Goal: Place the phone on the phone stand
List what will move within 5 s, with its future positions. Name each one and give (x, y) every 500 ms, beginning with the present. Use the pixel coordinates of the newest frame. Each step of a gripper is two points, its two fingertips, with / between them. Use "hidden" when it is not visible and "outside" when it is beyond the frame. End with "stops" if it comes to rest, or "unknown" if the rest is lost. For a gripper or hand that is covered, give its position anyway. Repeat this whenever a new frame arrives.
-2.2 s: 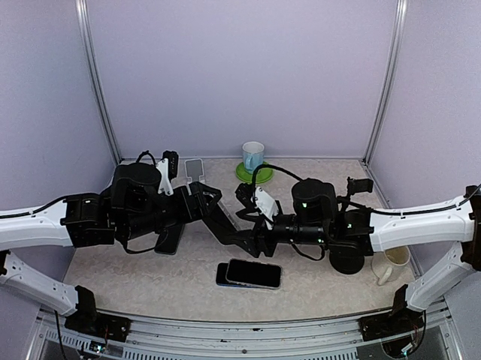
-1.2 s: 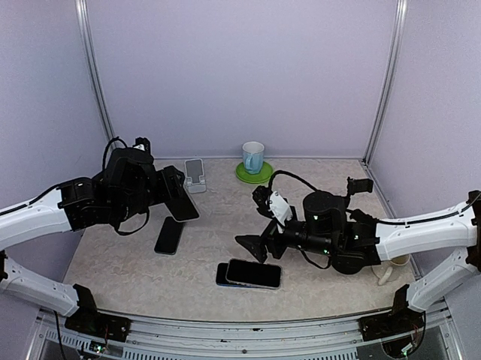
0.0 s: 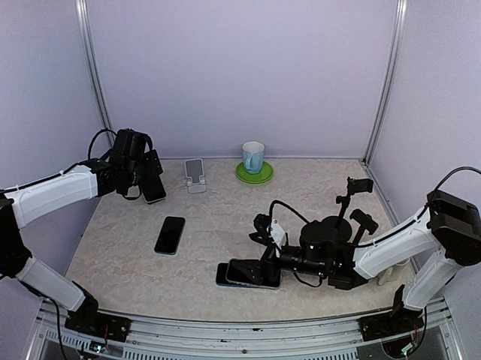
black phone: (149, 182) (145, 175) (144, 173) stops
robot's left gripper: (133, 169)/(156, 161) (130, 165)/(152, 157) (129, 163)/(150, 156) stops

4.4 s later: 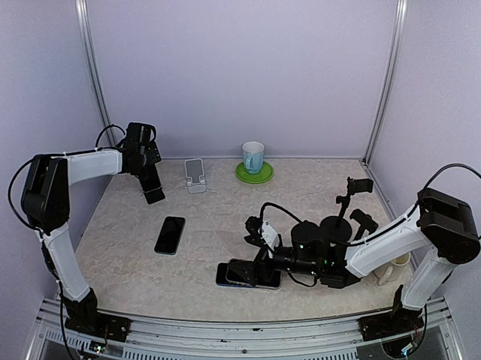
robot's left gripper: (132, 161)/(152, 153) (130, 161)/(150, 153) (130, 161)/(149, 153) (129, 161)/(151, 153) (129, 163)/(152, 155) (128, 163)/(152, 154) (117, 151)/(142, 138) (123, 161)/(150, 147) (130, 197)/(158, 186) (151, 225)/(180, 218) (156, 243)/(186, 237)
robot's right gripper: (228, 266)/(245, 241) (228, 266)/(245, 241) (228, 267)/(245, 241) (228, 267)/(245, 241) (228, 267)/(245, 241) (228, 267)/(245, 241) (228, 267)/(245, 241) (229, 264)/(248, 239) (242, 240)/(272, 221) (252, 242)/(279, 215) (248, 282)/(257, 248)

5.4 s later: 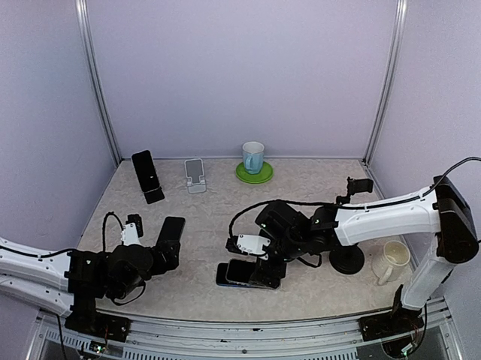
black phone in clear case: (254, 274) (254, 274) (254, 273) (257, 264) (257, 250) (255, 234) (249, 221) (243, 220) (239, 219) (236, 220) (232, 221)
robot's left gripper: (151, 250)/(179, 243) (153, 250)/(180, 243) (154, 251)/(181, 244) (156, 251)/(182, 243) (168, 248)/(192, 236) (180, 246)/(201, 231) (191, 234)/(211, 215) (197, 226)/(217, 206) (200, 222)/(218, 202) (205, 221)/(223, 201) (211, 221)/(227, 200)
robot's right gripper: (251, 282)/(257, 250) (255, 287)/(259, 257) (258, 286)/(261, 263) (258, 284)/(261, 262) (257, 260)/(264, 235) (259, 251)/(268, 225) (251, 235)/(263, 211) (247, 230)/(259, 211) (243, 231)/(257, 212) (240, 232)/(254, 213) (237, 233)/(250, 215)

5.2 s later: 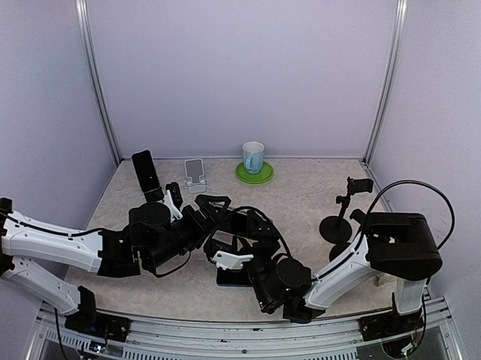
black phone in clear case: (231, 222) (228, 222) (228, 223) (222, 221) (212, 216) (198, 202) (191, 191) (192, 183) (194, 176) (196, 171) (197, 168)
robot's left gripper: (213, 221)/(228, 200) (214, 221)/(228, 202) (215, 221)/(227, 203) (208, 219)/(221, 202) (185, 206)/(204, 191) (174, 191)/(196, 179) (170, 179)/(194, 171) (172, 171)/(196, 166) (178, 156)/(202, 153) (183, 157)/(206, 157) (185, 155)/(207, 156)
robot's right gripper: (236, 233)/(249, 215) (236, 233)/(249, 215) (236, 233)/(249, 214) (232, 238)/(251, 212) (233, 249)/(258, 216) (241, 268)/(264, 235) (252, 269)/(277, 238) (257, 268)/(283, 238) (260, 267)/(286, 238) (268, 269)/(293, 240) (274, 273)/(299, 245)

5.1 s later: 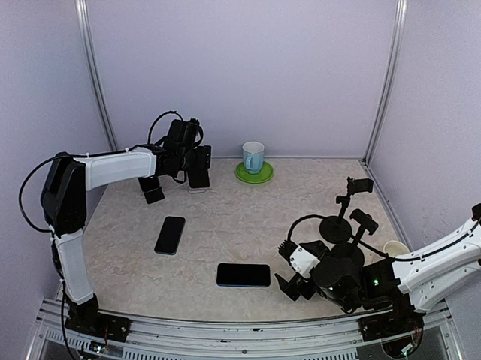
robot's left gripper: (186, 154)/(208, 155) (186, 151)/(207, 154) (182, 150)/(203, 153) (184, 151)/(205, 153) (183, 149)/(204, 151) (182, 149)/(203, 150) (183, 151)/(203, 152) (182, 151)/(203, 152) (182, 151)/(202, 152) (181, 150)/(202, 151) (177, 148)/(201, 148)

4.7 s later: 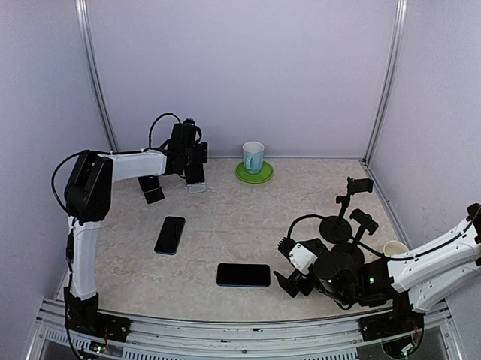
robot's left gripper: (180, 150)/(202, 150) (178, 147)/(202, 148) (178, 145)/(204, 146) (180, 141)/(206, 141) (177, 124)/(205, 122) (185, 155)/(215, 155) (195, 197)/(225, 202) (193, 210)/(225, 215) (193, 223)/(225, 228) (180, 229)/(211, 232) (175, 232)/(206, 235)
robot's right gripper: (275, 272)/(299, 244) (275, 272)/(299, 244) (275, 272)/(299, 244) (275, 272)/(299, 244) (278, 269)/(303, 242) (278, 256)/(305, 229) (287, 229)/(316, 205) (335, 186)/(365, 176) (358, 168)/(388, 170) (362, 175)/(383, 178) (363, 174)/(379, 176)

